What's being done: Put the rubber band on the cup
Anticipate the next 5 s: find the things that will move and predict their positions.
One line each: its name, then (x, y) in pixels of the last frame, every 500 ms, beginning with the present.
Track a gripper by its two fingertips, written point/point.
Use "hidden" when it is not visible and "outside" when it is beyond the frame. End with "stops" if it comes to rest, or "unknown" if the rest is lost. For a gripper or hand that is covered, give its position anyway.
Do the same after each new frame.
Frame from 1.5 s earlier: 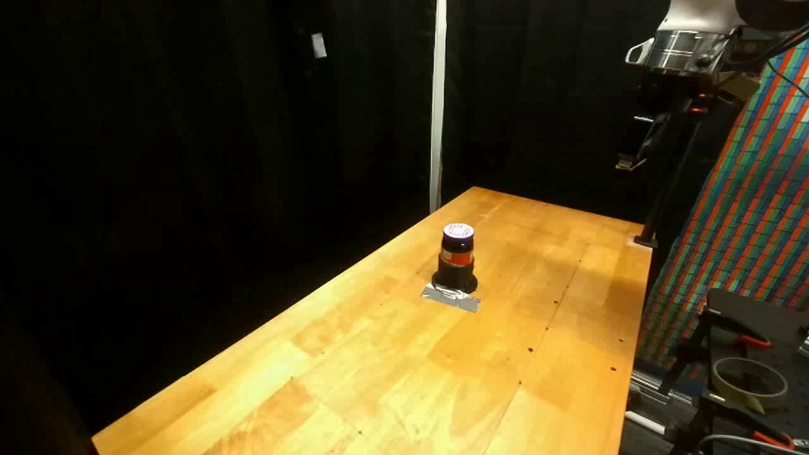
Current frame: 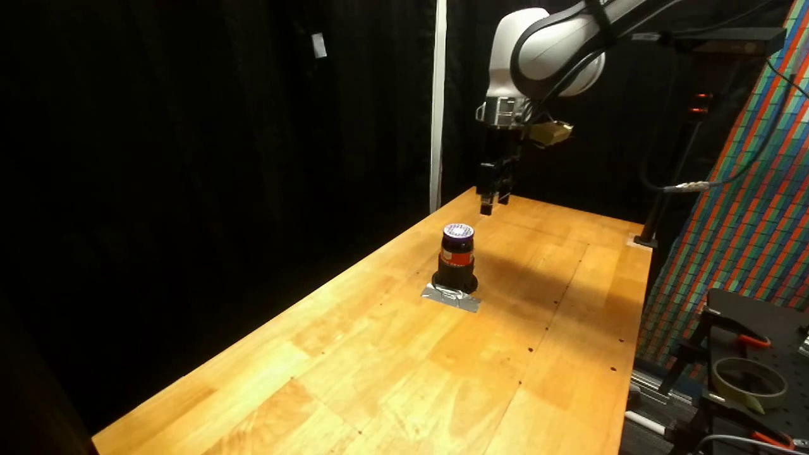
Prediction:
thin rubber band: (494, 206) (451, 215) (441, 229) (454, 233) (467, 237) (466, 242) (465, 245) (469, 244) (475, 245) stops
gripper: (503, 203)/(487, 214) (458, 211)/(442, 223) (450, 224)/(434, 237) (462, 236)/(447, 249) (480, 238)/(469, 252) (491, 236)/(483, 253) (482, 244)/(478, 258) (488, 252)/(487, 255) (506, 256)/(506, 258) (506, 252)/(506, 254) (505, 244)/(505, 245)

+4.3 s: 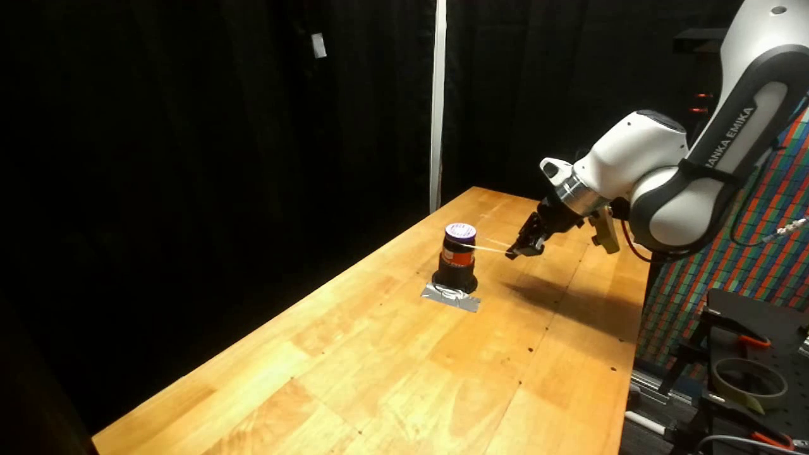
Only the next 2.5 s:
thin rubber band: (478, 245) (476, 242) (474, 238) (476, 233) (478, 228) (479, 225)
gripper: (508, 256)/(508, 257) (507, 248)/(507, 250) (501, 236)/(501, 238) (496, 230)/(497, 234) (503, 200)/(498, 218) (527, 189)/(516, 211)

